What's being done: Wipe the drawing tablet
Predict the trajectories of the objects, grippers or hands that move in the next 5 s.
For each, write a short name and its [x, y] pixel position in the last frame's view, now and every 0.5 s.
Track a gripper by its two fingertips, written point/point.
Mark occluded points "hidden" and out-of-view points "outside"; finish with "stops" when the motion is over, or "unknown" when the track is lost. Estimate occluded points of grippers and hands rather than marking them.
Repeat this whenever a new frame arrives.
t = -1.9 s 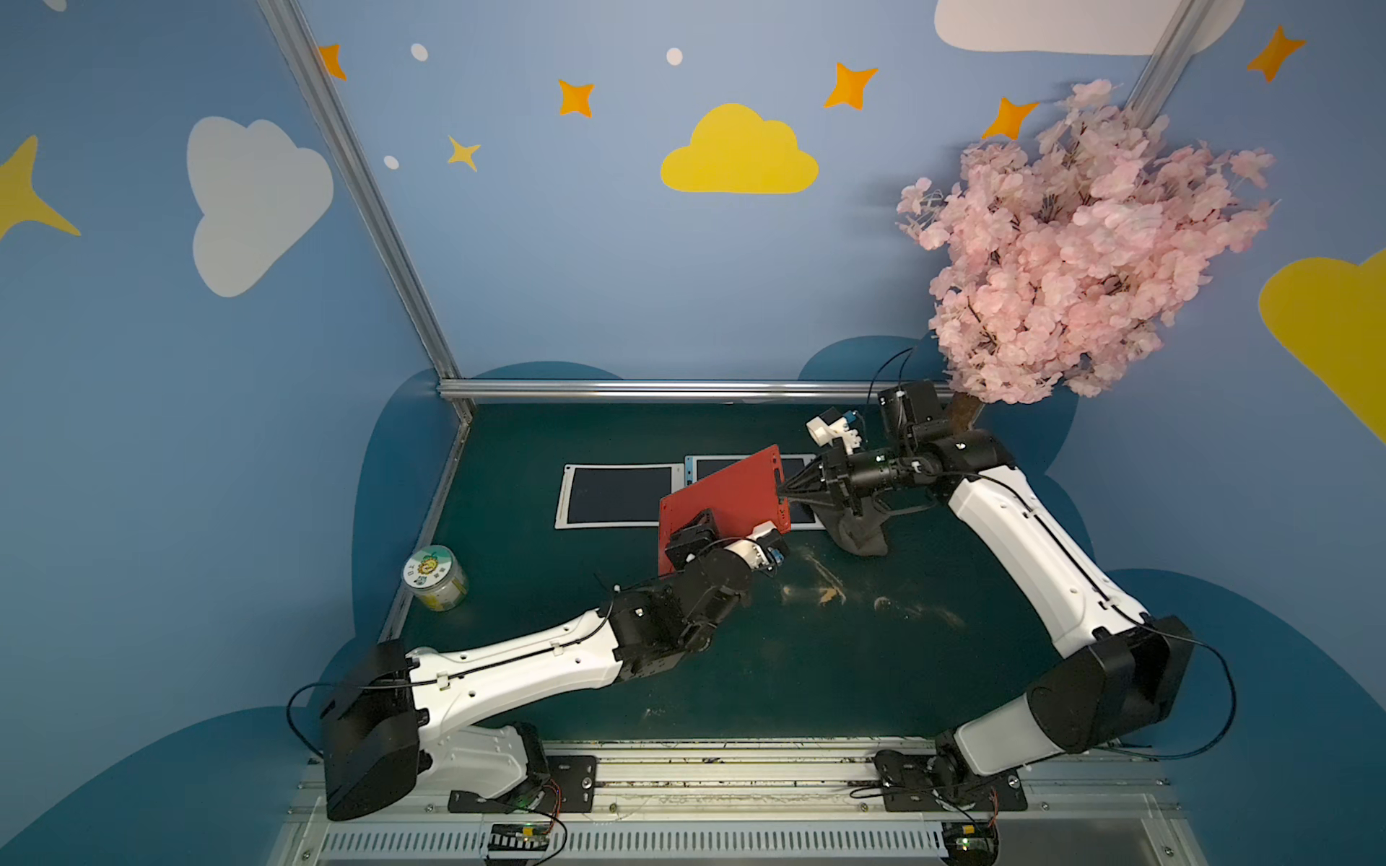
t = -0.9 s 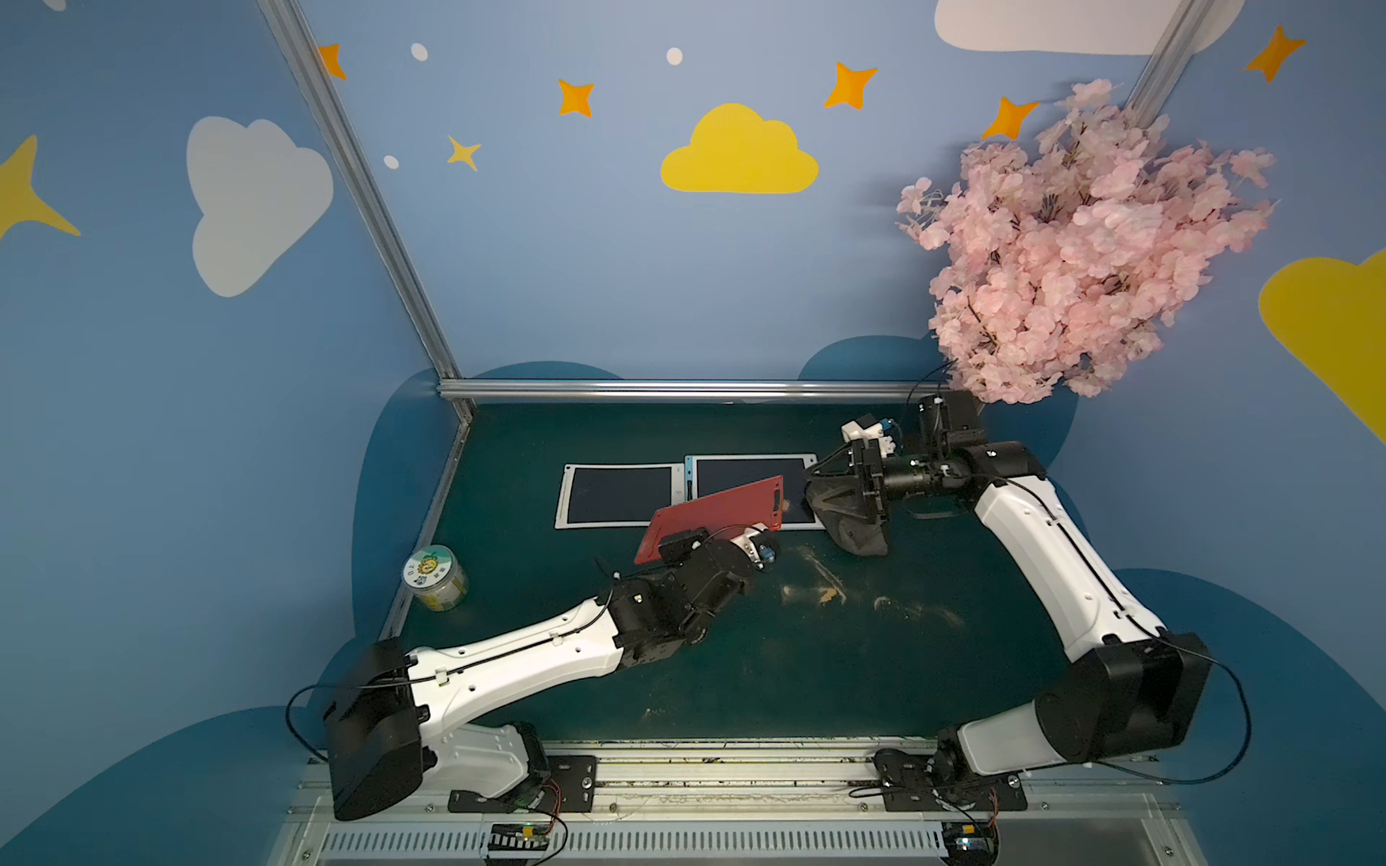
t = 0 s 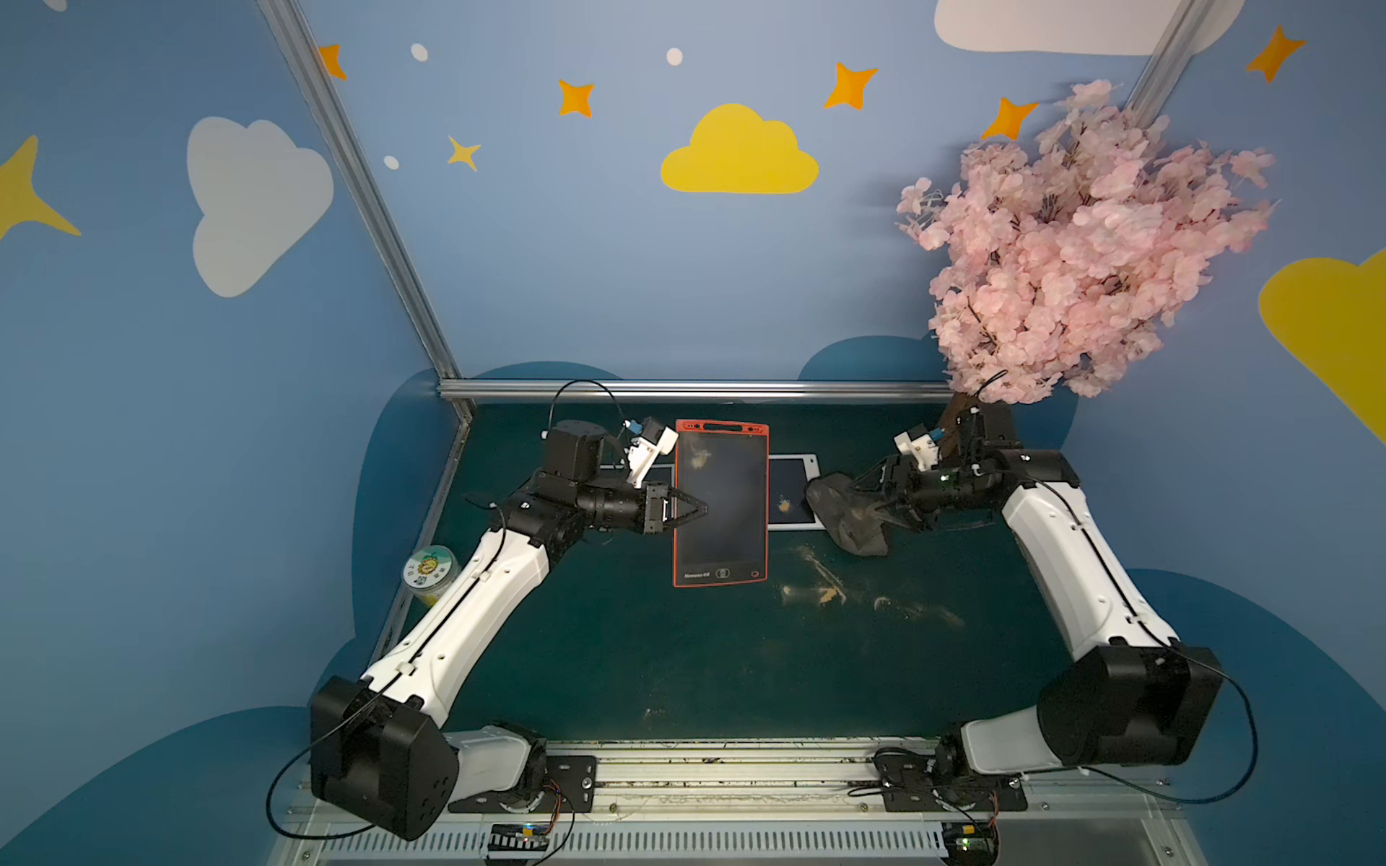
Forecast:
red-framed drawing tablet: [721, 502] [710, 524] [706, 539] stops
grey and blue cloth: [849, 513] [849, 513] [849, 513] [849, 513] [897, 522] [931, 528] stops
left gripper: [706, 507]/[702, 513] [695, 520]/[691, 526] [689, 530]/[684, 537] stops
right gripper: [868, 487]/[875, 517] [853, 500]/[881, 533] [840, 483]/[879, 509] [873, 491]/[903, 514] [917, 489]/[931, 501] [930, 481]/[942, 488] [904, 473]/[920, 482] [939, 491]/[963, 512] [915, 503]/[954, 540] stops

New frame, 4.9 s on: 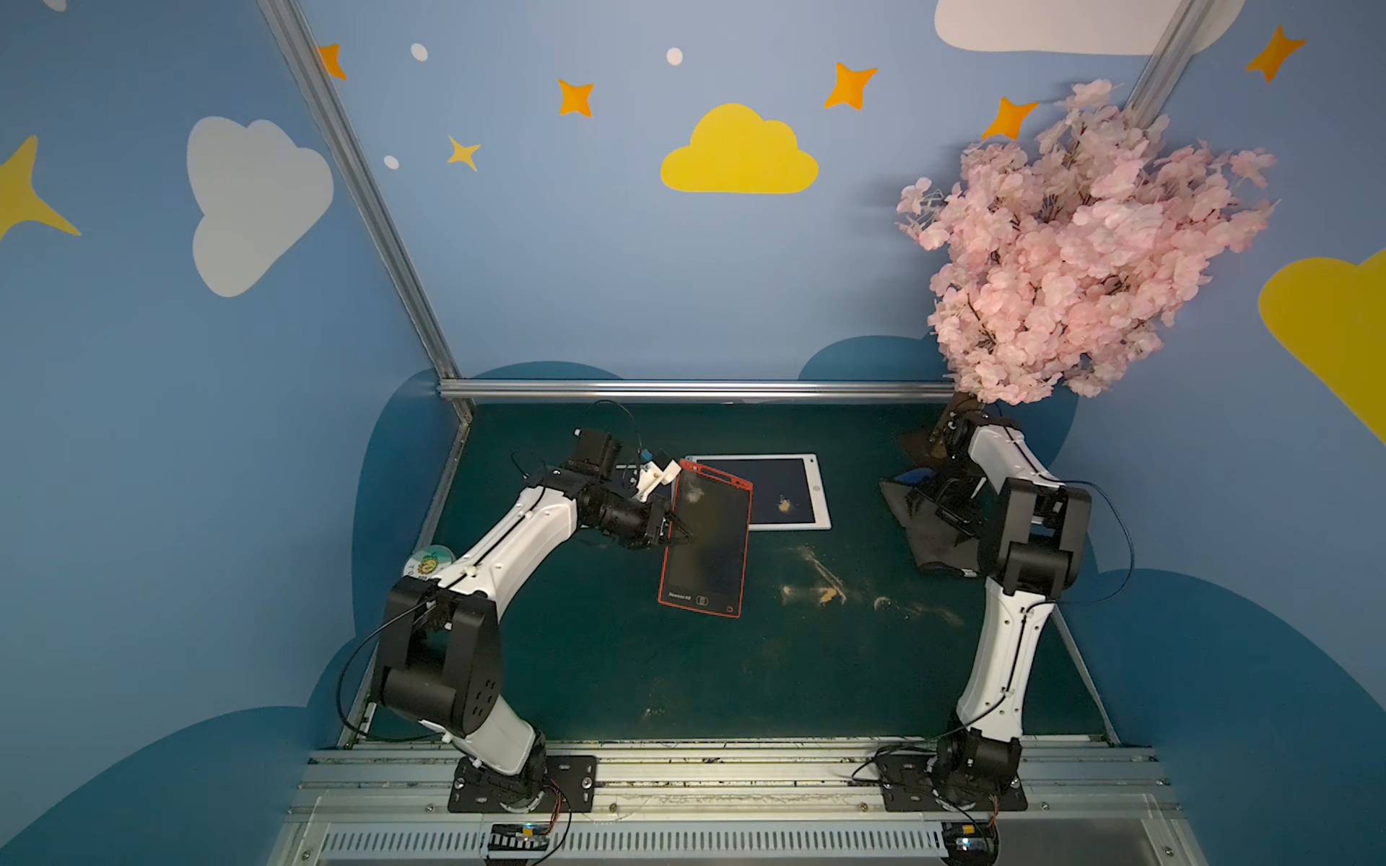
red-framed drawing tablet: [706, 537] [704, 538] [704, 546] [715, 570] [719, 595] [713, 598] [717, 593] [713, 602] [706, 612] [708, 607] [704, 600]
grey and blue cloth: [936, 526] [932, 523] [890, 487] [799, 533] [745, 572] [723, 567] [736, 535] [725, 544] [721, 565] [754, 608] [715, 630]
left gripper: [689, 530]/[684, 537] [687, 532]/[683, 538] [689, 539]/[684, 546] [702, 560]/[697, 567] [706, 582]/[702, 589] [702, 585]/[697, 591] [706, 580]/[702, 587] [702, 589]/[698, 596] [696, 599]/[691, 605] [699, 594]/[695, 601] [695, 587]/[691, 593]
right gripper: [909, 504]/[957, 539] [919, 504]/[940, 519] [877, 470]/[886, 474] [786, 523]/[795, 528] [734, 559]/[741, 563] [706, 546]/[713, 552] [721, 520]/[728, 526] [706, 527]/[712, 533] [703, 548]/[710, 554] [733, 602]/[739, 607] [702, 615]/[708, 619]

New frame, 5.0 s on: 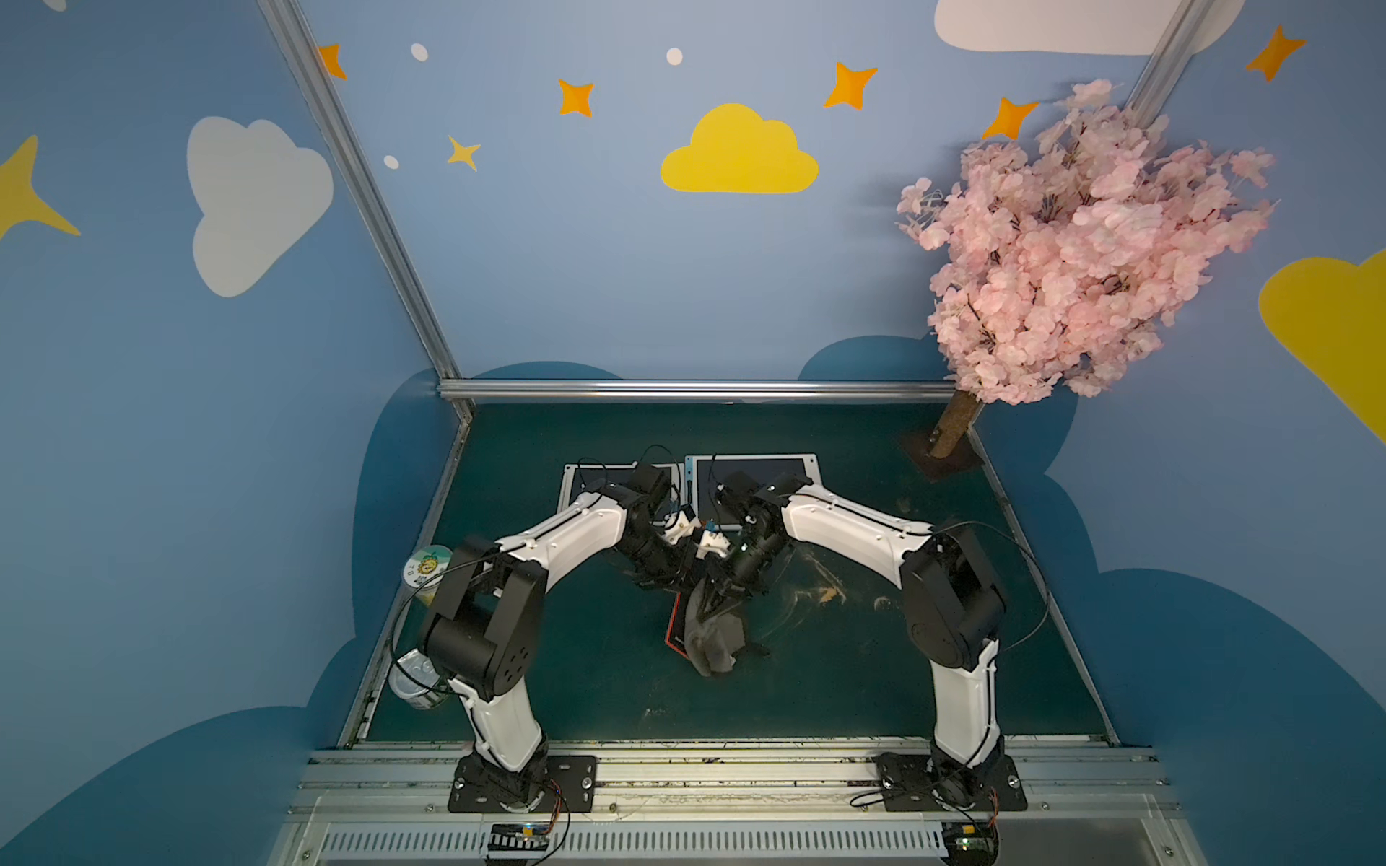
red-framed drawing tablet: [704, 600] [706, 593] [700, 589] [700, 579] [699, 544] [703, 506] [700, 484] [698, 467] [697, 455] stops
grey and blue cloth: [715, 630] [745, 563] [708, 550] [746, 549] [807, 526] [920, 506] [905, 528] [901, 544] [892, 552] [878, 550] [877, 567]
left gripper: [695, 587]/[691, 593] [697, 580]/[693, 587] [691, 578]/[686, 585] [688, 570]/[683, 576] [682, 542]/[678, 548] [686, 513]/[682, 519] [686, 494]/[682, 500] [685, 478]/[681, 485] [685, 468]/[681, 474] stops
right gripper: [702, 615]/[708, 619] [728, 543]/[734, 550] [693, 522]/[700, 528] [730, 532]/[736, 539] [793, 507]/[801, 513] [900, 479]/[909, 484] [886, 497]/[897, 503] [893, 509]/[904, 517] [905, 516]/[918, 530] [922, 503]/[946, 536] [860, 495]/[880, 524]

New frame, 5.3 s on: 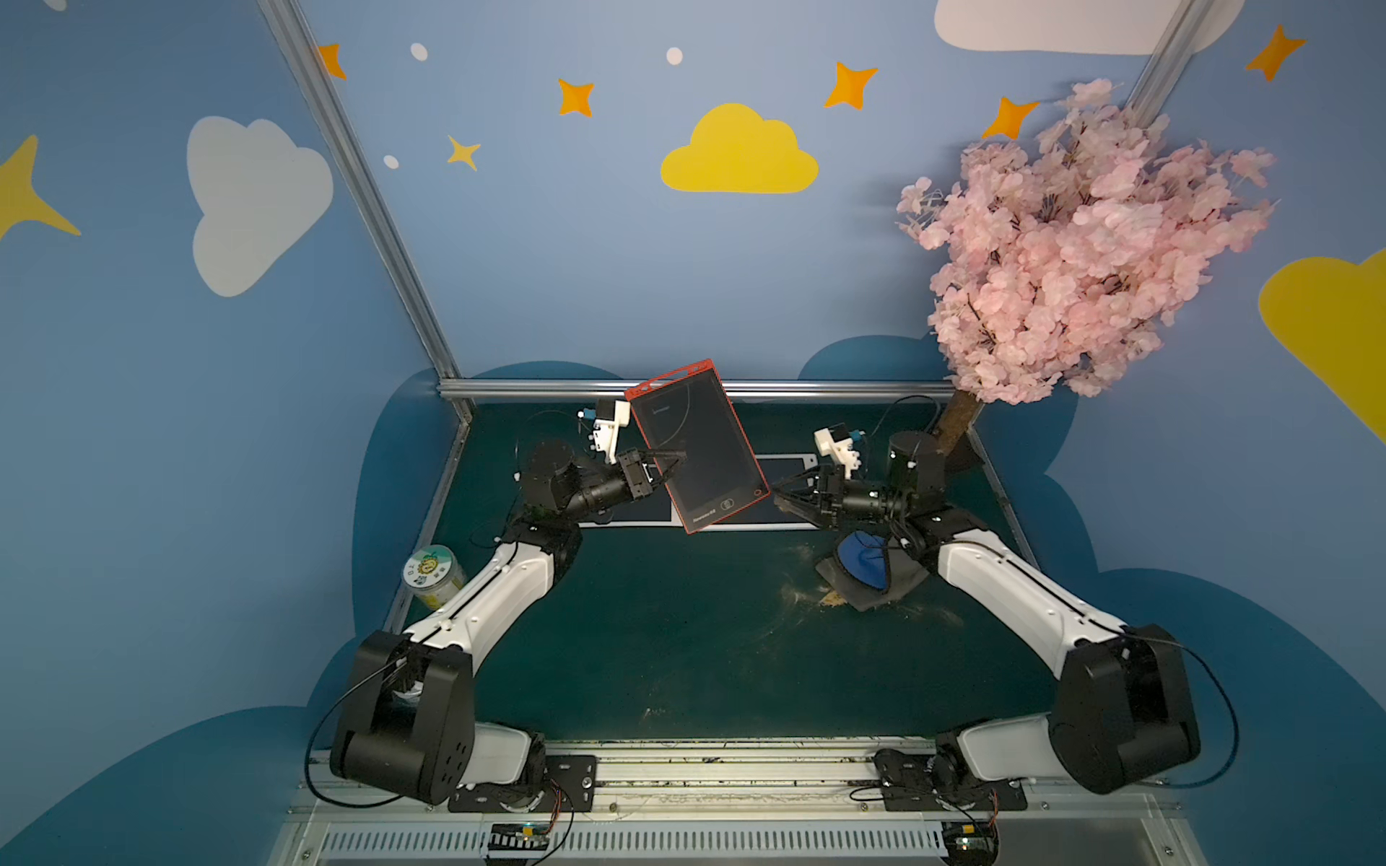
red-framed drawing tablet: [697, 446] [689, 438] [677, 430] [667, 429] [667, 427] [668, 425] [667, 425] [663, 425] stops
left gripper: [684, 457]/[680, 463] [679, 451]/[676, 458] [667, 450]/[665, 456] [657, 450]/[655, 457] [660, 447]/[657, 453] [661, 446]/[658, 452] [659, 447]/[657, 454] [655, 447]/[653, 454] [650, 444]/[648, 450] stops
right gripper: [773, 487]/[777, 504] [741, 482]/[745, 496] [723, 477]/[727, 490] [723, 485]/[721, 501] [711, 478]/[714, 496] [709, 471]/[714, 486] [708, 469]/[712, 482] [703, 474]/[708, 487] stops

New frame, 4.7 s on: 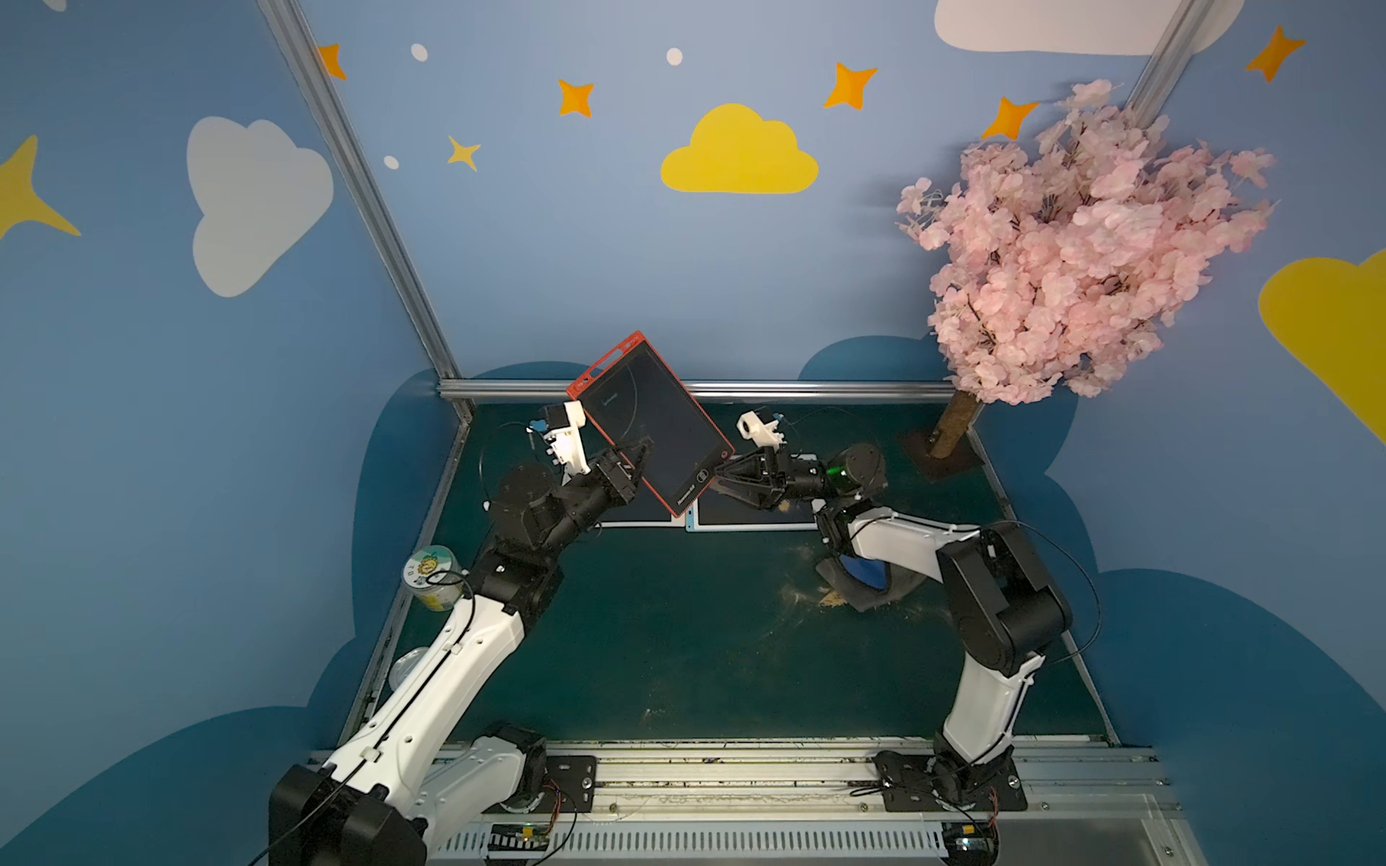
red-framed drawing tablet: [652, 424] [652, 424] [651, 423] [648, 420] [646, 420] [648, 422] [647, 424] [645, 429] [667, 429] [609, 522] [583, 550]
left gripper: [643, 444]/[641, 450] [645, 435]/[648, 450] [647, 435]/[646, 452] [646, 433]/[644, 452] [643, 433]/[642, 451] [643, 435]/[643, 452] [644, 436]/[643, 454] [645, 439]/[643, 457] [604, 457]/[609, 472] [557, 483]/[563, 498] [566, 487]/[572, 501]
right gripper: [706, 470]/[710, 483] [693, 476]/[700, 491] [697, 475]/[704, 489] [705, 466]/[710, 478] [706, 457]/[712, 469] [696, 464]/[702, 477] [695, 467]/[701, 479] [700, 465]/[704, 476] [721, 459]/[725, 470] [652, 522]/[656, 530] [624, 546]/[630, 556]

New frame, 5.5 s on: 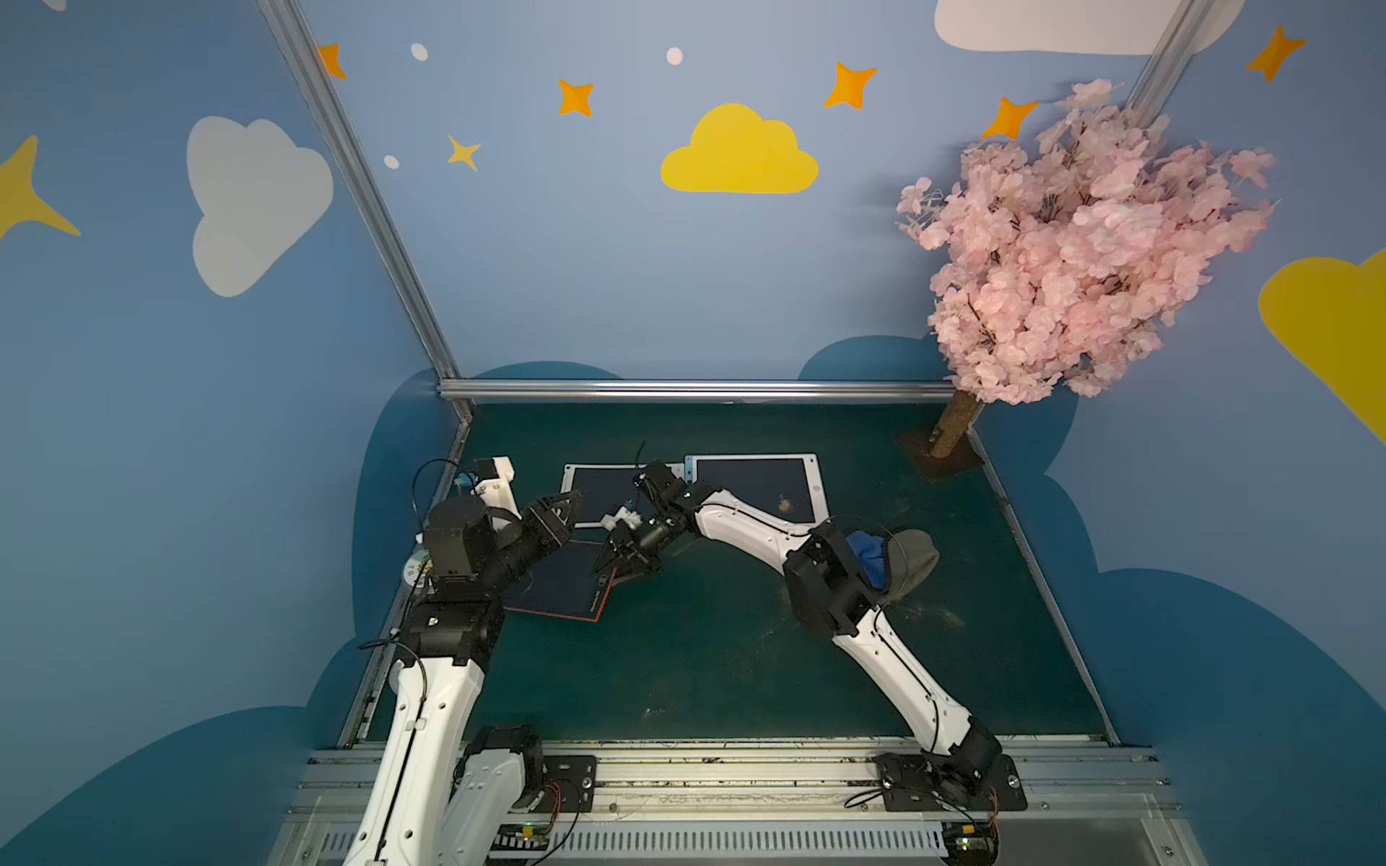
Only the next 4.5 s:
left gripper: [576, 491]/[580, 504] [585, 496]/[589, 509] [580, 500]/[585, 515] [715, 478]/[713, 491] [719, 474]/[715, 494] [714, 481]/[706, 500] [710, 489]/[702, 509] [711, 498]/[702, 518] [712, 505]/[703, 524] [711, 512]/[702, 529]
right gripper: [596, 569]/[604, 582] [589, 543]/[600, 567] [645, 526]/[680, 550] [808, 468]/[838, 498] [827, 474]/[860, 507] [825, 477]/[857, 508] [814, 482]/[848, 512] [802, 491]/[838, 517] stops

